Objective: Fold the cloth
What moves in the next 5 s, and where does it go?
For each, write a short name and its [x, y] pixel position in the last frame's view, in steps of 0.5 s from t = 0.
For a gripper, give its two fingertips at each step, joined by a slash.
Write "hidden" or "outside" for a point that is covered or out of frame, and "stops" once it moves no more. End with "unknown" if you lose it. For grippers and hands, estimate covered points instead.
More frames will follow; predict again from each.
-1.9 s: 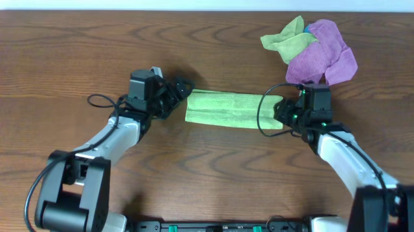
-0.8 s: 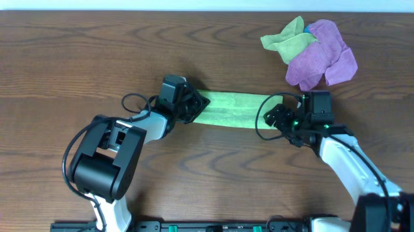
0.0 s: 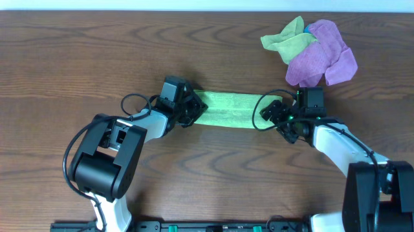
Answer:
light green cloth: [234, 110] [234, 109] [232, 107] [223, 106] [212, 106] [206, 106] [198, 106] [189, 104] [186, 105] stops
robot's left gripper: [206, 107]/[207, 107] [206, 107]/[207, 107] [206, 108]/[207, 108] [206, 108]/[207, 108] [204, 108]/[204, 107] [192, 96]/[193, 96] [179, 98]/[179, 97] [164, 106]/[165, 106] [156, 106]/[156, 106] [150, 109]/[150, 108] [150, 109]/[150, 108]
robot's right gripper: [261, 112]/[278, 128] [271, 114]/[274, 117] [264, 106]/[264, 106] [235, 100]/[235, 100] [222, 99]/[222, 99] [213, 96]/[213, 96] [203, 92]/[203, 92] [187, 92]/[187, 92] [179, 101]/[179, 101] [170, 108]/[170, 108] [164, 109]/[173, 109]

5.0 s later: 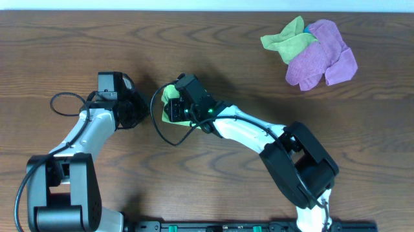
light green cloth: [185, 106] [184, 106] [184, 106] [184, 106] [184, 106] [184, 106] [184, 106] [184, 106] [192, 98] [186, 83] [144, 39]
robot's left gripper: [150, 109]/[150, 108] [145, 108]/[146, 108] [139, 111]/[150, 101] [139, 123]/[157, 104] [150, 129]/[168, 111] [154, 128]/[173, 109] [164, 128]/[181, 107] [171, 126]/[186, 104] [181, 110]/[184, 106] [181, 89]/[182, 88] [133, 31]/[133, 31]
robot's right gripper: [164, 109]/[173, 109] [150, 110]/[175, 108] [188, 97]/[215, 91] [256, 130]/[286, 123] [278, 158]/[311, 158] stops

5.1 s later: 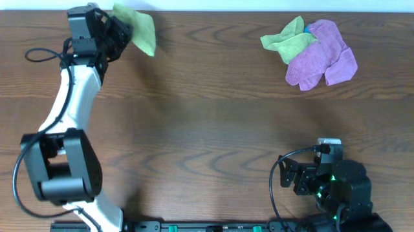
light green cloth: [134, 28] [111, 26] [109, 37] [102, 43] stops
robot's left gripper: [129, 28]/[129, 27] [106, 25]/[106, 24] [105, 36]/[106, 36] [93, 51]/[96, 47] [87, 72]/[100, 51] [78, 65]/[96, 44] [117, 81]/[145, 69] [123, 99]/[152, 88] [130, 94]/[162, 95] [111, 147]/[141, 144] [109, 144]/[141, 146]

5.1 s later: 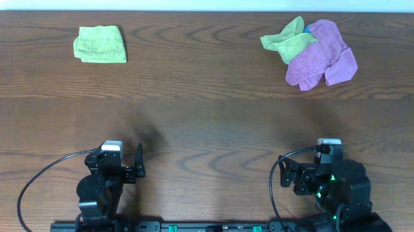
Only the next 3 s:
robot's right gripper: [280, 158]/[313, 158] [280, 158]/[313, 158] [280, 157]/[313, 158] [289, 156]/[322, 158] [296, 158]/[330, 161] stops

